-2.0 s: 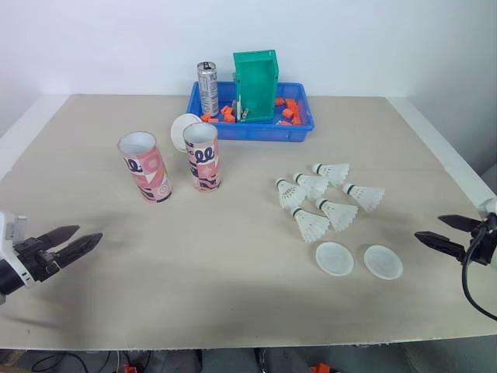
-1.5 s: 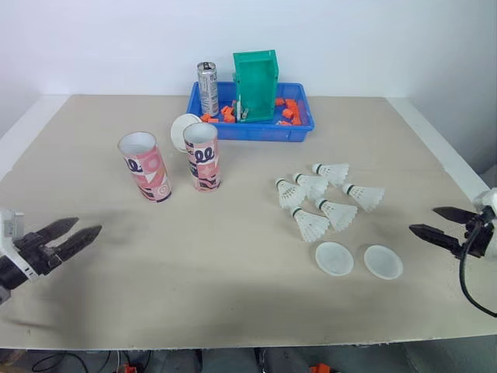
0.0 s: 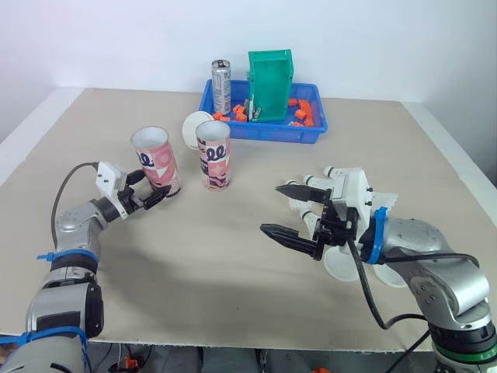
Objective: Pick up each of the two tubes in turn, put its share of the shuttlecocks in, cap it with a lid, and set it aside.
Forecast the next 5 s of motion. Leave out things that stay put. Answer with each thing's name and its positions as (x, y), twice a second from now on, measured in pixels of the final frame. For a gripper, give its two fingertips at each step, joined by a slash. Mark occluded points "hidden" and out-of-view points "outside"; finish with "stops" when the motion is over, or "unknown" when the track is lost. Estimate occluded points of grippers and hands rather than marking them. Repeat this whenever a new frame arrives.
pink patterned tube: (157, 162) (159, 162) (160, 162) (163, 174) (166, 203) (169, 232) (167, 237) (165, 240) (165, 240) (165, 239) (171, 237)
white shuttlecock: (318, 226) (318, 226) (318, 226) (318, 226) (319, 227) (319, 227) (319, 227) (319, 227) (315, 224) (297, 220) (264, 217)
left gripper: (148, 171)/(171, 186) (151, 170)/(177, 184) (155, 169)/(182, 182) (159, 178)/(182, 195) (162, 202)/(172, 230) (165, 225)/(162, 266) (161, 228)/(156, 270) (159, 230)/(153, 273) (159, 230)/(154, 272) (160, 230)/(156, 271) (165, 229)/(161, 270)
right gripper: (260, 227)/(275, 188) (262, 229)/(277, 190) (263, 232)/(280, 191) (269, 242)/(286, 202) (280, 264)/(299, 226) (292, 286)/(312, 250) (294, 267)/(319, 243) (296, 250)/(324, 235) (301, 238)/(323, 230) (297, 234)/(310, 232) (271, 232)/(283, 226)

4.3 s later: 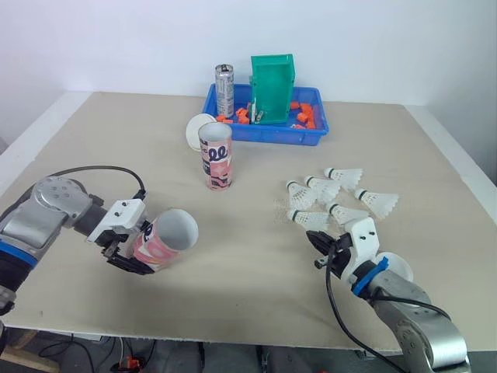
pink patterned tube: (164, 240) (168, 238) (175, 236) (182, 234) (188, 233) (189, 233) stops
white shuttlecock: (310, 220) (277, 220) (244, 212) hidden hidden hidden hidden hidden hidden hidden hidden
white shuttlecock: (301, 196) (301, 196) (302, 196) (303, 197) (303, 197) (302, 196) (301, 196) (300, 195) (295, 187) (278, 184) (259, 182)
left gripper: (159, 231)/(154, 272) (162, 229)/(158, 270) (168, 228)/(165, 268) (174, 228)/(171, 267) (179, 228)/(178, 266) (181, 229)/(180, 267) (181, 230)/(180, 269) stops
right gripper: (307, 232)/(319, 232) (282, 235)/(295, 232) (255, 226)/(265, 219) (252, 221)/(262, 206) (266, 219)/(277, 194) (275, 218)/(291, 195) (276, 214)/(295, 197) (273, 209)/(294, 196) (280, 201)/(290, 195) (280, 193)/(286, 189) (279, 185)/(282, 181)

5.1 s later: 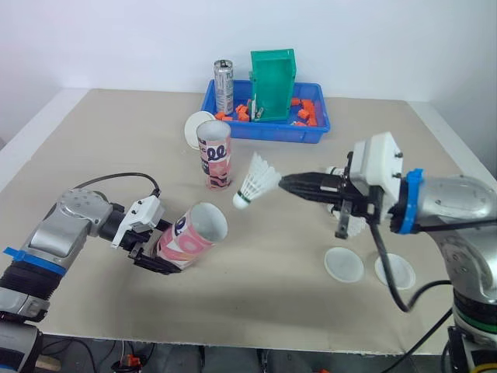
white shuttlecock: (256, 181) (237, 201) hidden hidden hidden hidden hidden hidden hidden hidden hidden
white shuttlecock: (349, 218) hidden (351, 218) (349, 218) (348, 218) (348, 216) (346, 214) (318, 194) (261, 200) (219, 213) (205, 221)
right gripper: (279, 183)/(281, 180) (259, 208)/(261, 204) (274, 221)/(278, 200) (325, 240)/(334, 219) (345, 245)/(357, 232) (340, 237)/(353, 228) (342, 225)/(356, 224) (316, 208)/(326, 204) (264, 216)/(272, 205) (233, 228)/(229, 211) (231, 202)/(228, 190)

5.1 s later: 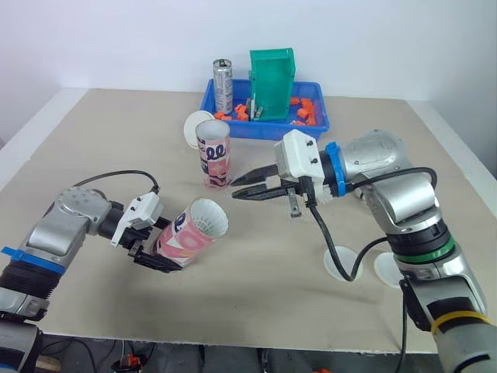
pink patterned tube: (191, 232) (191, 231) (191, 231) (195, 229) (217, 230) (239, 230) (256, 231) (254, 230) (252, 230) stops
white shuttlecock: (203, 222) (202, 221) hidden (205, 219) (224, 220) (243, 221) (258, 221) (256, 221) (254, 221) stops
white round lid: (343, 263) (343, 263) (344, 264) (344, 264) (344, 263) (345, 261) (339, 257) (309, 240) (279, 224) (258, 210) (253, 205)
left gripper: (182, 229)/(182, 269) (183, 228)/(183, 267) (182, 228)/(182, 267) (186, 226)/(188, 266) (212, 227)/(215, 265) (238, 228)/(242, 264) (258, 229)/(264, 264) (256, 229)/(261, 264) (254, 229)/(259, 264) stops
right gripper: (231, 195)/(230, 184) (205, 224)/(203, 220) (189, 232)/(187, 228) (251, 203)/(249, 198) (284, 223)/(281, 213) (318, 243)/(313, 228) (338, 254)/(331, 236) (304, 232)/(299, 218) (270, 209)/(266, 201) (246, 192)/(244, 187) (240, 189)/(237, 184)

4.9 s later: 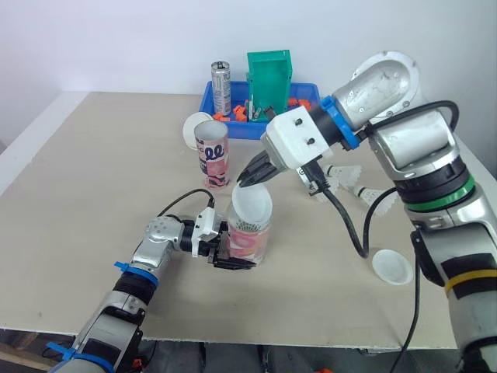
white round lid: (252, 202) (256, 214) (261, 217) (259, 216) (258, 215) (248, 213) (248, 213) (245, 211) stops
left gripper: (252, 228)/(256, 264) (253, 228)/(256, 264) (255, 228)/(257, 265) (255, 228)/(257, 265) (254, 228)/(256, 264) (250, 228)/(255, 264) (250, 228)/(255, 263) (248, 227)/(253, 263) (248, 226)/(251, 265) (246, 225)/(248, 266) (210, 225)/(209, 260)
right gripper: (240, 186)/(237, 181) (242, 200)/(238, 195) (246, 206)/(241, 202) (248, 208)/(240, 201) (249, 211)/(239, 199) (245, 216)/(221, 183) (256, 207)/(252, 201) (245, 221)/(241, 217) (278, 217)/(276, 190) (301, 229)/(300, 187) (267, 262)/(268, 218)

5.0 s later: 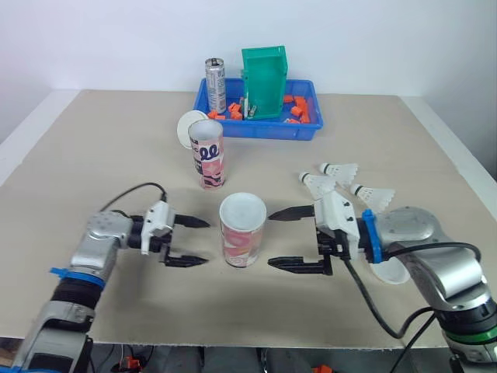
pink patterned tube: (243, 229) (243, 231) (238, 232) (256, 209) (381, 157) (461, 164) (468, 186) (468, 186) (463, 184) (472, 190) (472, 192)
white round lid: (243, 211) (243, 213) (238, 215) (261, 190) (400, 130) (488, 136) (495, 161) (495, 162) (493, 160) (495, 166) (495, 168)
left gripper: (210, 225)/(209, 260) (187, 209)/(191, 250) (186, 207)/(192, 248) (206, 196)/(212, 237) (250, 178)/(260, 214) (280, 166)/(295, 198) (286, 163)/(302, 195) (258, 171)/(276, 199) (210, 185)/(231, 206) (190, 182)/(213, 196) (202, 175)/(224, 188)
right gripper: (267, 262)/(268, 218) (248, 257)/(252, 214) (234, 261)/(243, 217) (242, 233)/(259, 198) (360, 171)/(381, 151) (439, 170)/(460, 158) (436, 205)/(457, 188) (413, 216)/(437, 196) (383, 217)/(410, 195) (312, 206)/(338, 181) (301, 208)/(325, 183)

